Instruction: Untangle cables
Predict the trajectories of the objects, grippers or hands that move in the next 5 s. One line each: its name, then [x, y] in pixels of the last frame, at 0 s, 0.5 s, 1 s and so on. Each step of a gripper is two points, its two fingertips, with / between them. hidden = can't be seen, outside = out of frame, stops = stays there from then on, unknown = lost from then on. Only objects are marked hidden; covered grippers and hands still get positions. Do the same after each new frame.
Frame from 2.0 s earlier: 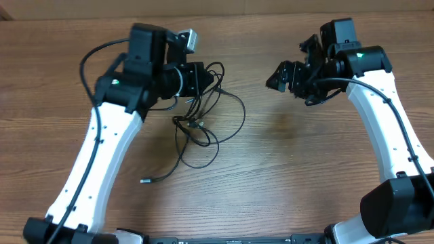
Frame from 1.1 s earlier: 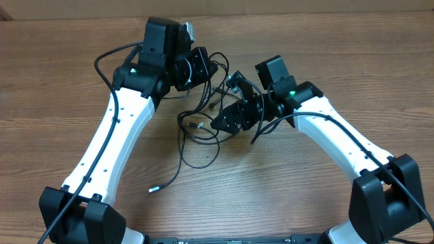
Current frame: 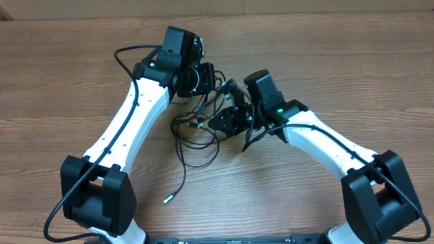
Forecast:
black cable with dark plugs: [195, 129] [194, 123] [193, 121] [194, 119] [195, 117] [195, 116] [194, 111] [193, 106] stops
black cable with silver plugs: [199, 117] [208, 110] [212, 107] [212, 108] [213, 108] [213, 107] [211, 101] [210, 97] stops
robot's left gripper: [213, 83]/[214, 83] [196, 92]/[225, 93] [182, 95]/[195, 97] [185, 97]/[196, 100] [193, 101]/[205, 105] [198, 105]/[209, 110] [175, 107]/[180, 107] [166, 84]/[182, 83] [167, 99]/[180, 97] [177, 104]/[179, 103] [177, 95]/[177, 95]
robot's right gripper: [212, 123]/[212, 123] [221, 114]/[221, 114] [221, 114]/[221, 114] [222, 115]/[222, 115] [222, 116]/[222, 116] [222, 116]/[222, 116] [247, 123]/[247, 123] [257, 117]/[259, 118] [255, 115]/[264, 118] stops

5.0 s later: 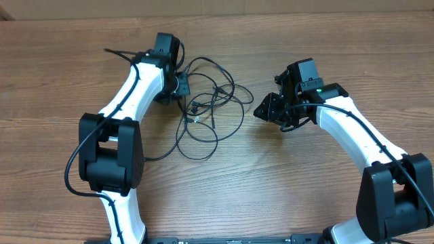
black cable with dark plugs: [193, 106] [210, 88] [216, 85] [216, 85] [215, 85] [199, 77] [205, 95] [227, 110] [244, 113] [248, 114] [205, 84]
black cable with silver plugs: [210, 95] [218, 95] [219, 97] [218, 97] [217, 98] [223, 91] [244, 83] [262, 79] [278, 72] [281, 71] [280, 69]
thin black cable with white tag: [214, 121] [218, 115] [218, 117] [218, 120] [217, 122] [217, 121] [234, 116] [252, 115] [262, 114] [263, 115] [235, 113]
robot's left gripper: [177, 95]/[177, 95] [201, 62]/[202, 62] [212, 62]/[212, 62] [213, 63]/[213, 63] [211, 62]/[211, 62] [141, 50]/[141, 50] [97, 68]/[98, 68] [134, 70]/[160, 70] [224, 84]/[239, 98] [263, 102]/[268, 111] [204, 42]/[204, 42]
robot's right gripper: [256, 114]/[265, 117] [237, 75]/[244, 75] [236, 78]/[246, 81] [224, 72]/[236, 78] [209, 83]/[218, 88] [242, 81]/[242, 81] [284, 66]/[284, 66] [279, 33]/[279, 33] [324, 4]/[324, 4] [324, 13]/[324, 13] [358, 22]/[358, 22]

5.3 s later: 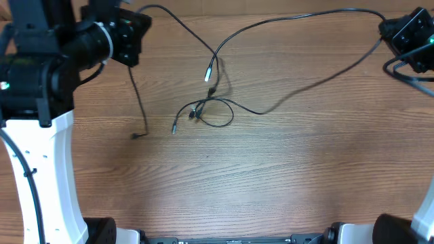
black cable with dark plugs: [173, 61] [159, 46] [139, 44] [99, 77] [58, 109] [65, 111] [81, 103] stops
black cable with silver plugs: [279, 68] [292, 87] [292, 95] [290, 96] [289, 98] [287, 98] [277, 100] [273, 105] [278, 105] [283, 103] [285, 102]
thin black cable with white tag: [214, 110] [235, 112] stops
robot's left gripper: [146, 21]/[146, 21] [102, 11]/[102, 11] outside [4, 8]/[4, 8] outside outside/[10, 76] [27, 42]/[62, 22] [156, 35]/[194, 42] [165, 77]/[196, 81] [194, 95]/[213, 106] [207, 105]/[215, 111]
robot's right gripper: [384, 28]/[384, 28] [380, 50]/[380, 50] [376, 62]/[377, 63] [365, 70]/[365, 70] [361, 70]/[361, 70] [360, 71]/[360, 71] [335, 62]/[335, 62] [295, 55]/[305, 62] [315, 47]/[334, 68] [314, 53]/[335, 72] [304, 62]/[329, 78]

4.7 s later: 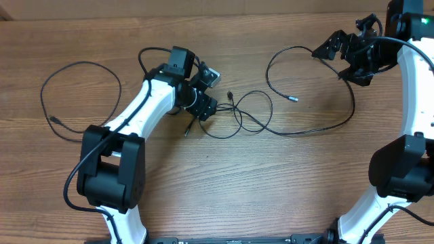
thin black cable with white tag: [236, 114] [237, 114] [211, 68] [201, 55] [204, 112] [205, 127] [205, 127] [201, 126] [218, 90] [191, 62] [62, 75]
robot's left gripper: [199, 101]/[215, 112] [211, 108]/[211, 108] [207, 38]/[207, 38] outside [147, 51]/[154, 52] [199, 86]/[212, 86] [215, 121]/[233, 115] [218, 125]/[225, 122] [219, 112]/[219, 112] [141, 30]/[141, 30] outside
robot's right gripper: [314, 56]/[337, 74] [300, 64]/[326, 79] [299, 64]/[324, 77] [295, 63]/[319, 74] [295, 63]/[319, 74] [295, 63]/[319, 74] [296, 64]/[321, 75] [296, 64]/[321, 74] [296, 62]/[321, 72] [279, 66]/[304, 73] [276, 68]/[302, 74]

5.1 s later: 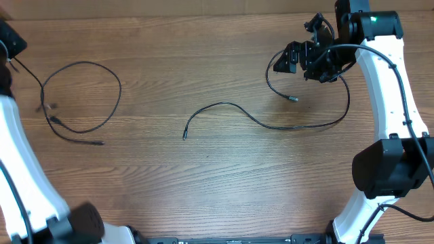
black cable with silver plugs: [281, 99] [281, 99] [281, 99] [281, 99] [281, 99] [281, 99] [272, 95] [244, 74] [132, 57] [68, 62] [69, 74]
thin black cable with white tag: [27, 78] [56, 125] [55, 128] stops
robot's left gripper: outside [6, 69]/[38, 44] [151, 28]/[186, 33] [295, 76]/[312, 96] [305, 108]/[317, 127] [304, 115]/[313, 128] [300, 119]/[300, 119] [270, 38]/[270, 38] outside outside outside/[6, 63]
robot's right gripper: [276, 69]/[303, 76] [276, 70]/[303, 76] [327, 43]/[352, 59] [365, 47]/[387, 70] [363, 51]/[386, 74] [363, 51]/[386, 74] [363, 52]/[385, 75] [361, 55]/[384, 78] [342, 54]/[366, 74] [324, 54]/[349, 72] [315, 57]/[341, 73]

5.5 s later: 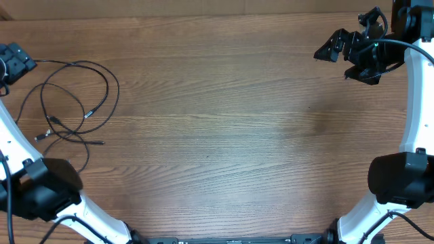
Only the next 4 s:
black cable with silver plugs: [69, 87] [66, 96] [64, 102] stops
robot's left gripper: [1, 88]/[29, 65] [69, 57]/[114, 43] [95, 58]/[139, 48] stops
robot's right gripper: [316, 57]/[343, 73] [301, 60]/[335, 67] [335, 74]/[380, 77] [336, 74]/[381, 77] [339, 48]/[386, 48] [320, 111]/[361, 103] [312, 129]/[350, 121] [306, 137]/[343, 128] [298, 143]/[331, 133]

